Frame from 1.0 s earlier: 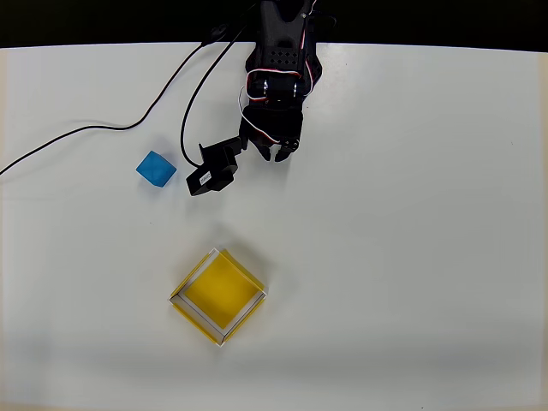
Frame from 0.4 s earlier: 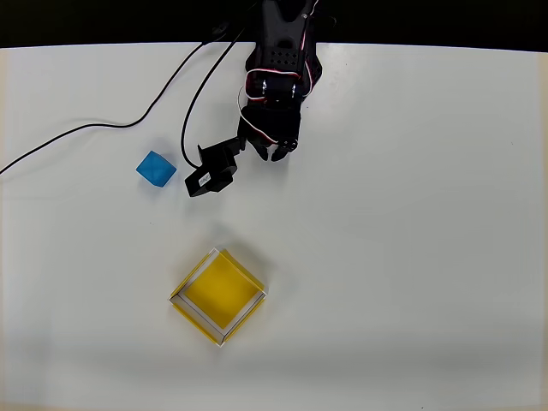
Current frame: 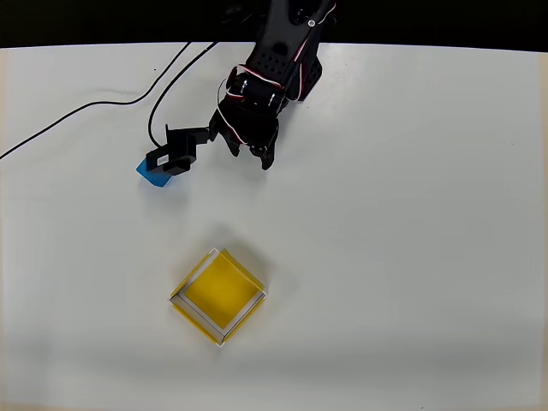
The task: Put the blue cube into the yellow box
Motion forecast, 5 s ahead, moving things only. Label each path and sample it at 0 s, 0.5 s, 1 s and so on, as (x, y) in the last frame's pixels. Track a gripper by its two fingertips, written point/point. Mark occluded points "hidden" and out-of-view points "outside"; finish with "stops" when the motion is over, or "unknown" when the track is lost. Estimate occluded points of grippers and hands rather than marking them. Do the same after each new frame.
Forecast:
blue cube: (156, 169) (156, 169) (156, 169) (156, 169) (155, 168) (155, 168) (155, 168) (153, 167) (150, 179) (145, 192) (141, 205)
gripper: (239, 156)/(260, 166) (188, 138)/(230, 163) (150, 126)/(189, 161) (133, 133)/(168, 171) (123, 142)/(156, 181) (125, 156)/(158, 194) (136, 160)/(170, 192) (138, 160)/(163, 181) (134, 162)/(154, 180) (134, 162)/(151, 177) (127, 195)/(146, 209)

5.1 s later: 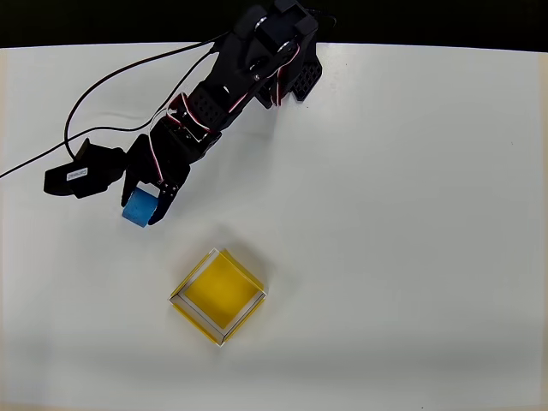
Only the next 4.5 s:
blue cube: (140, 207) (166, 266) (184, 301) (199, 308) (217, 311) (214, 308) stops
gripper: (124, 205)/(143, 219) (151, 275)/(175, 285) (164, 312)/(189, 320) (178, 312)/(202, 321) (202, 318)/(225, 325) (200, 307)/(232, 318) (191, 317)/(213, 324) (244, 271)/(253, 272) (264, 200)/(273, 201) (266, 157)/(275, 158)

